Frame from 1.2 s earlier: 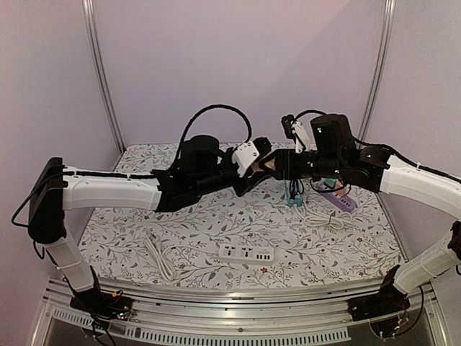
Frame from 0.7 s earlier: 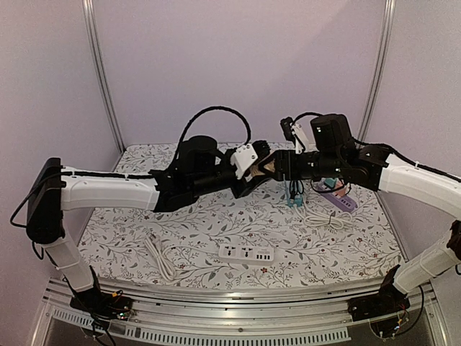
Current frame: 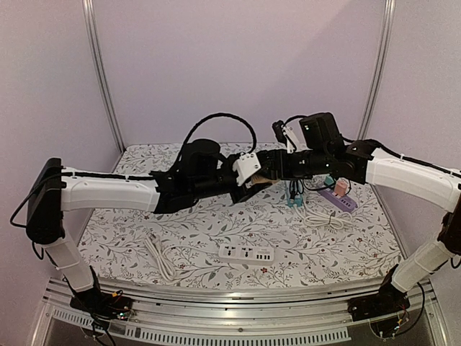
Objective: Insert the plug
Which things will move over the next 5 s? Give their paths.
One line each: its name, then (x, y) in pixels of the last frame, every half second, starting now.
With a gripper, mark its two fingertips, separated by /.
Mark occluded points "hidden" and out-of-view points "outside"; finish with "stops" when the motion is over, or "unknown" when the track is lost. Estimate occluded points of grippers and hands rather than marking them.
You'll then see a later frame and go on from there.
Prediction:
beige cube plug adapter: (264, 174) (274, 181) (288, 182) (293, 185) (294, 191) (282, 212) (269, 231) (267, 238) stops
white power strip: (246, 254) (246, 254) (246, 254) (251, 253) (261, 248) (265, 245) stops
bundled white power cord: (160, 257) (160, 257) (160, 257) (162, 258) (169, 258) (174, 258) stops
robot's left gripper: (262, 163)/(270, 183) (248, 179)/(254, 213) (221, 243)/(219, 269) (224, 250)/(224, 264) (240, 242)/(244, 258) (220, 215)/(233, 242) (186, 204)/(208, 227) (187, 202)/(209, 224) (186, 201)/(208, 224) (185, 201)/(207, 223) (194, 209)/(212, 233)
robot's right gripper: (254, 169)/(267, 170) (264, 173)/(279, 174) (279, 175)/(295, 174) (284, 177)/(300, 176) (289, 182)/(306, 181) (270, 207)/(288, 203) (254, 228)/(273, 224) (256, 233)/(275, 229) stops

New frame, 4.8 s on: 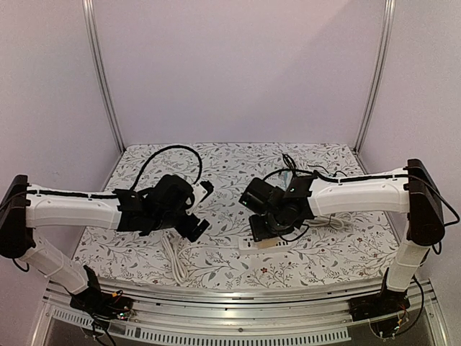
beige cube plug adapter: (266, 236) (267, 235) (268, 233) (271, 235) (274, 239) (275, 236) (282, 225) (288, 221) hidden (293, 218) (293, 218)
white power strip: (264, 244) (264, 244) (264, 244) (267, 246) (273, 249) (274, 246) (281, 235) (287, 230) (291, 228) stops
bundled white power cord: (174, 258) (174, 258) (174, 258) (176, 258) (180, 258) (183, 258) (194, 255) (205, 251) (209, 250) stops
robot's left gripper: (186, 202)/(207, 224) (216, 230)/(226, 256) (223, 237)/(231, 257) (228, 238)/(235, 257) (230, 240)/(237, 258) (229, 238)/(237, 257) (228, 216)/(238, 242) (226, 210)/(237, 237) (224, 211)/(236, 238) (223, 208)/(235, 235) (150, 157)/(180, 170)
robot's right gripper: (257, 234)/(275, 230) (258, 232)/(276, 227) (260, 228)/(277, 226) (262, 229)/(280, 227) (265, 235)/(282, 231) (265, 236)/(282, 233) (280, 220)/(297, 219) (285, 217)/(302, 217) (283, 223)/(311, 220) (286, 223)/(315, 214) (348, 161)/(375, 166)

